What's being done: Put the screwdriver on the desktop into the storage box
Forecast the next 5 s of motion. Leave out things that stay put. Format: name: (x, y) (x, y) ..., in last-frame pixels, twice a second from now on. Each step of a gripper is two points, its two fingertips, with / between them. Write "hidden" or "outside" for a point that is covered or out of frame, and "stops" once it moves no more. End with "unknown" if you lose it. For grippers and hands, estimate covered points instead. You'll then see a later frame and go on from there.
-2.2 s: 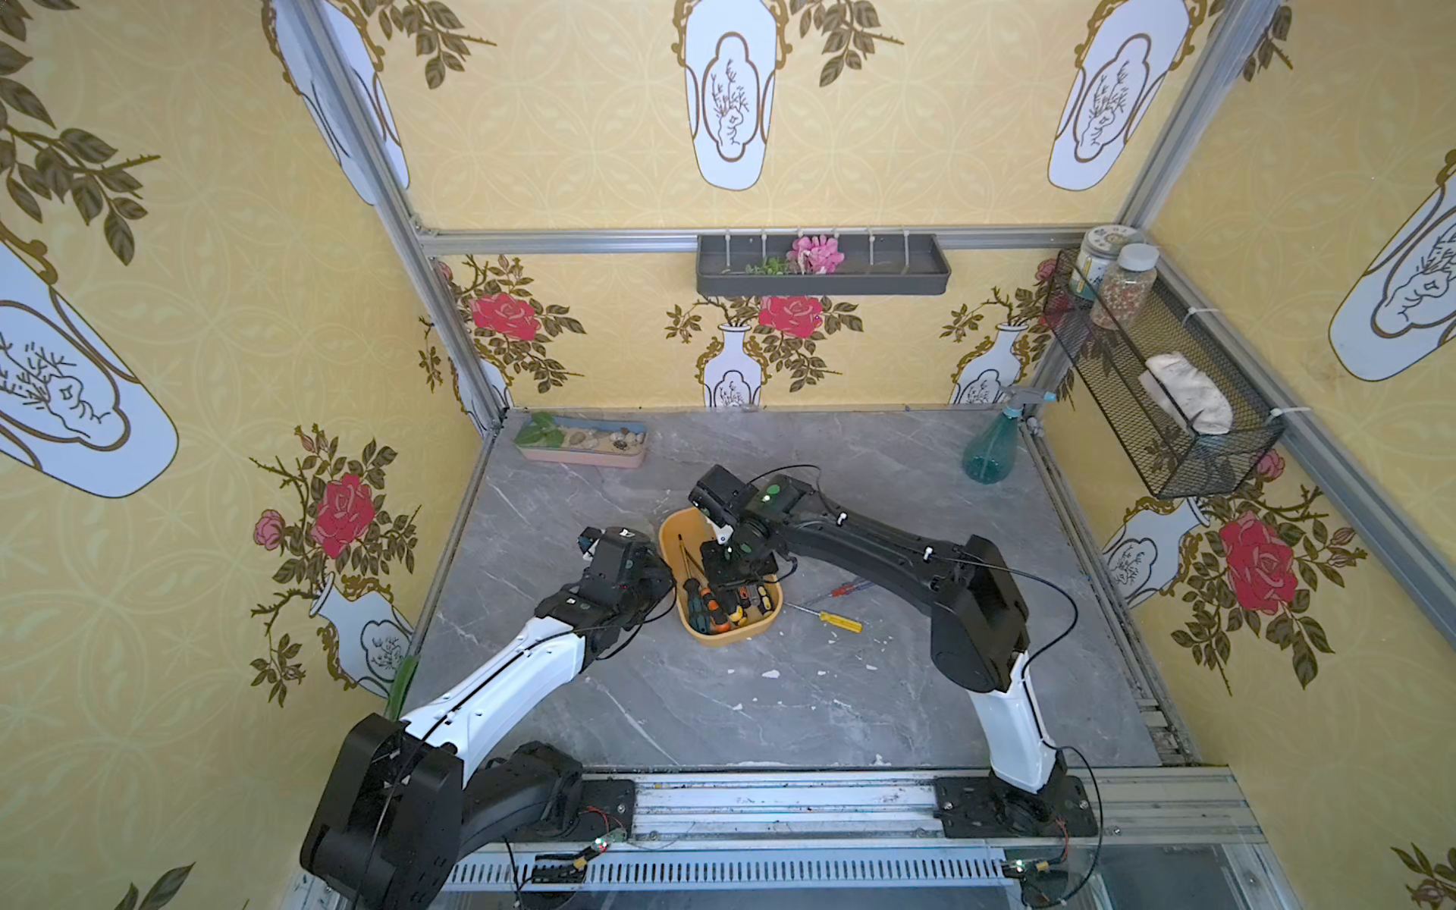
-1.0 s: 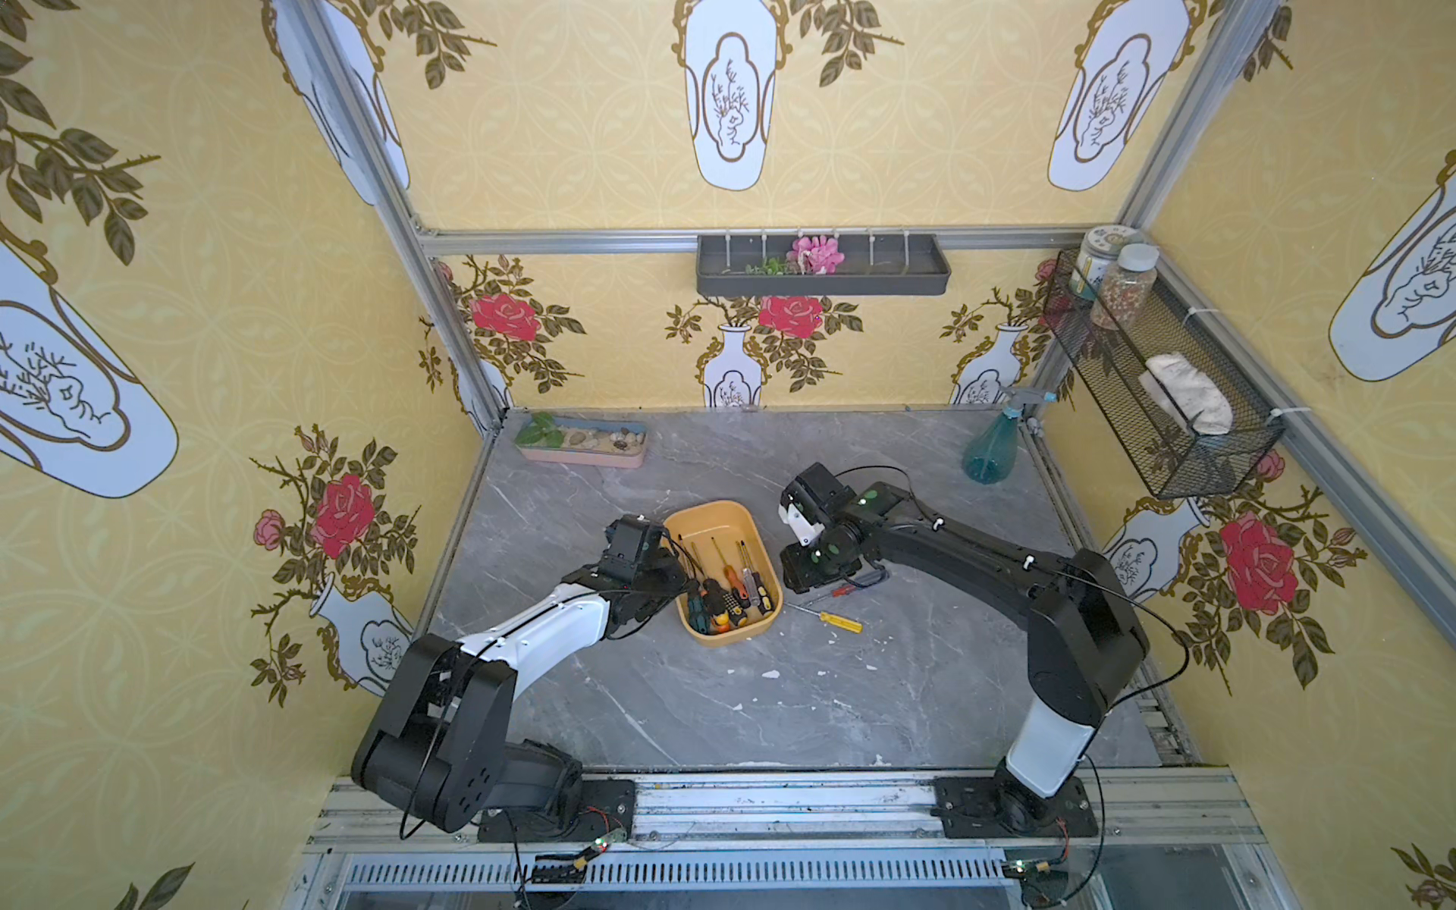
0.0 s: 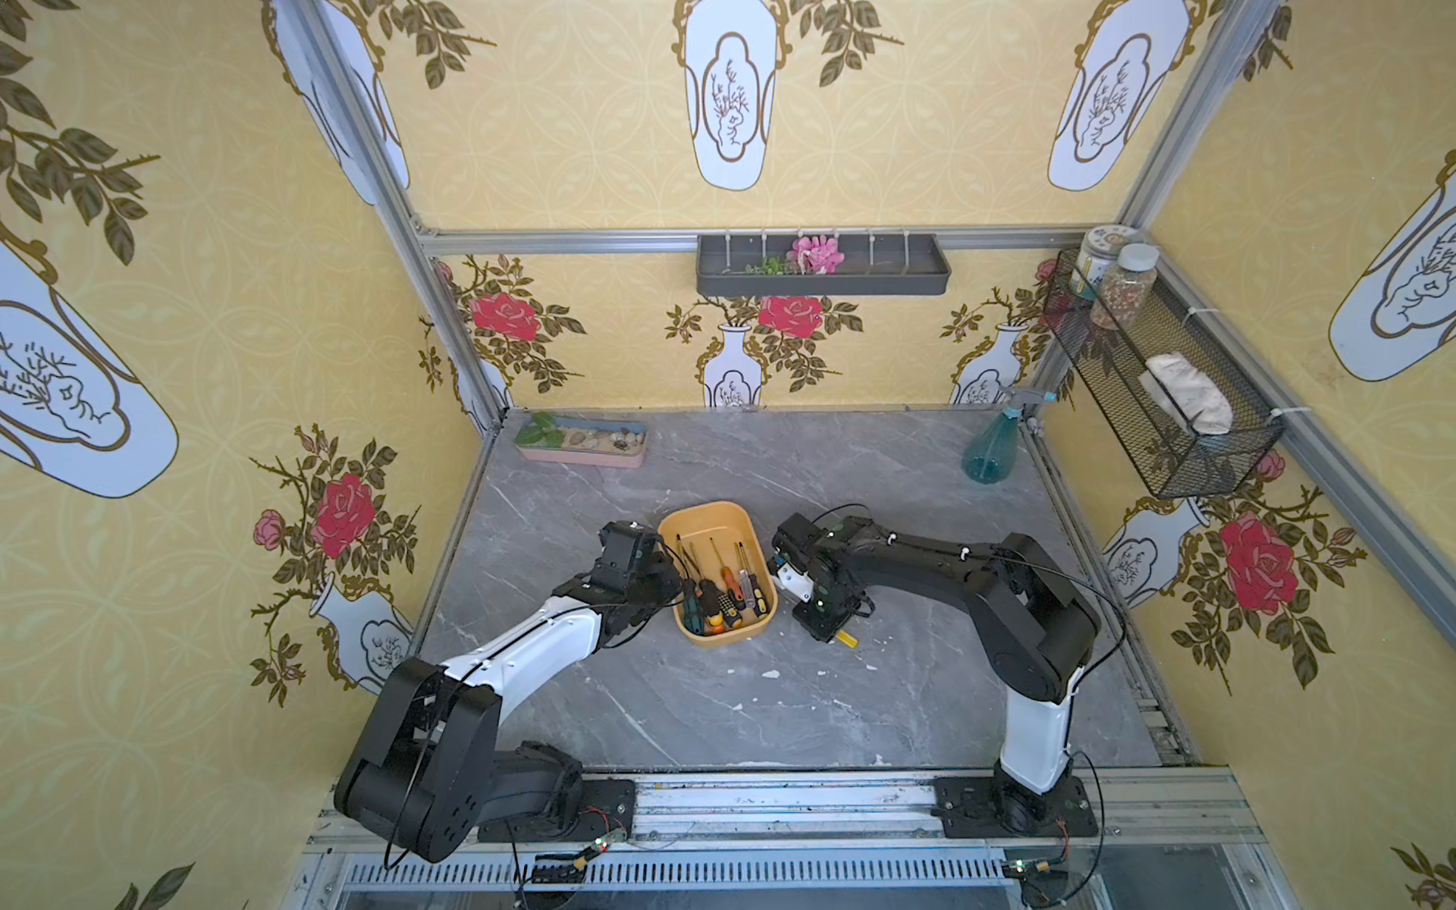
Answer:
yellow-handled screwdriver: (833, 630) (825, 640) (820, 641) (735, 622) (727, 606) (732, 590) (734, 579) (739, 575) stops
left gripper: (685, 582)/(673, 591) (682, 584)/(671, 594) (681, 583)/(669, 592) (680, 584)/(671, 593) (682, 586)/(671, 596) (688, 582)/(676, 591) (691, 574)/(680, 583) (690, 563)/(680, 574) (689, 553)/(680, 564) stops
right gripper: (814, 635)/(830, 623) (814, 641)/(828, 630) (811, 640)/(824, 632) (726, 616)/(740, 612) (714, 595)/(733, 593) (758, 569)/(777, 571) (797, 560)/(816, 563) (817, 578)/(838, 579) (837, 596)/(860, 594) (844, 603)/(862, 598) (862, 603)/(878, 596)

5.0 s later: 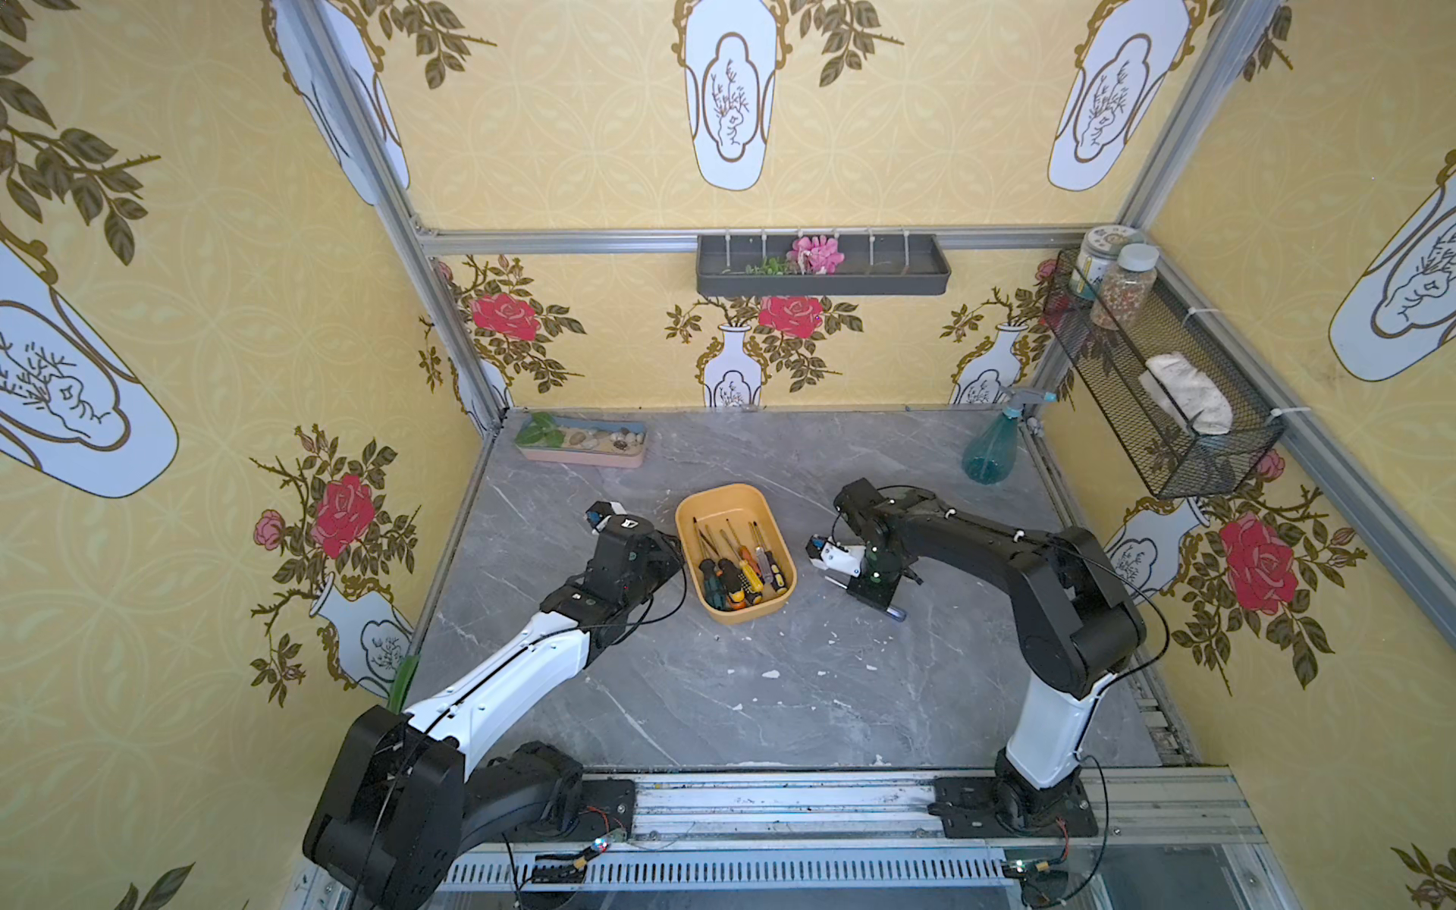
blue and red screwdriver: (869, 598) (871, 601) (872, 603) (870, 603) (849, 593) (829, 582) (760, 571) (755, 562) stops
left gripper: (683, 553)/(676, 566) (675, 555)/(668, 570) (668, 558)/(661, 573) (662, 560)/(655, 576) (661, 561)/(654, 577) (660, 562)/(653, 578) (655, 562)/(651, 578) (651, 564)/(644, 580) (651, 553)/(639, 573) (610, 525)/(566, 546) (599, 518)/(543, 534)
right gripper: (862, 603)/(878, 596) (862, 603)/(877, 596) (862, 603)/(877, 596) (858, 601)/(872, 594) (839, 589)/(853, 583) (820, 578)/(834, 573) (749, 566)/(762, 562) (740, 560)/(762, 555) (874, 591)/(871, 551) (926, 593)/(930, 557) (931, 602)/(936, 566)

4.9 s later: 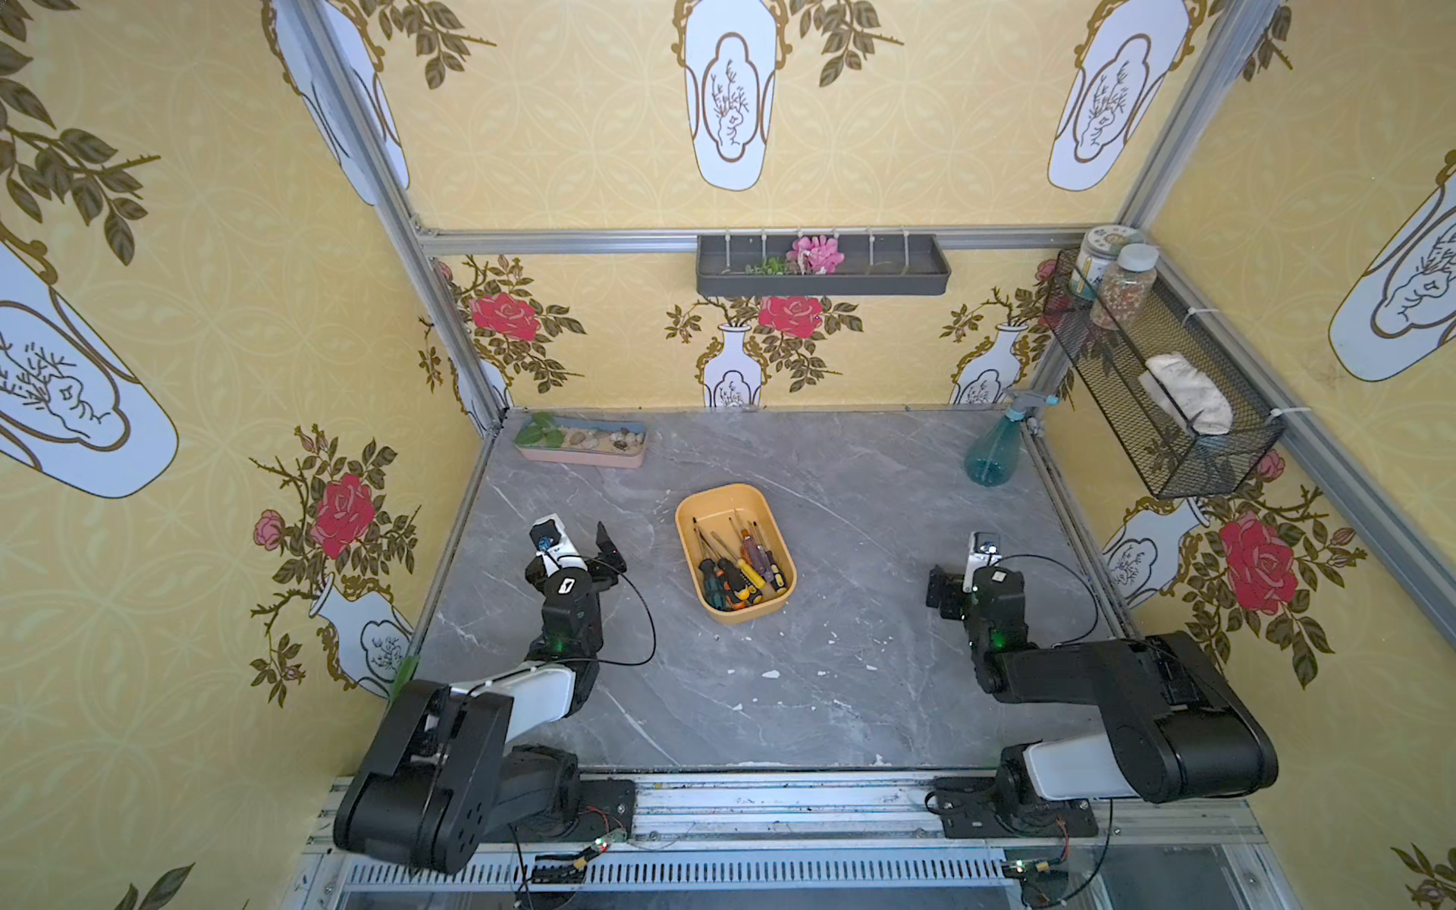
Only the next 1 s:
left gripper: (601, 521)/(546, 535) (594, 507)/(530, 530) (587, 555)/(525, 571)

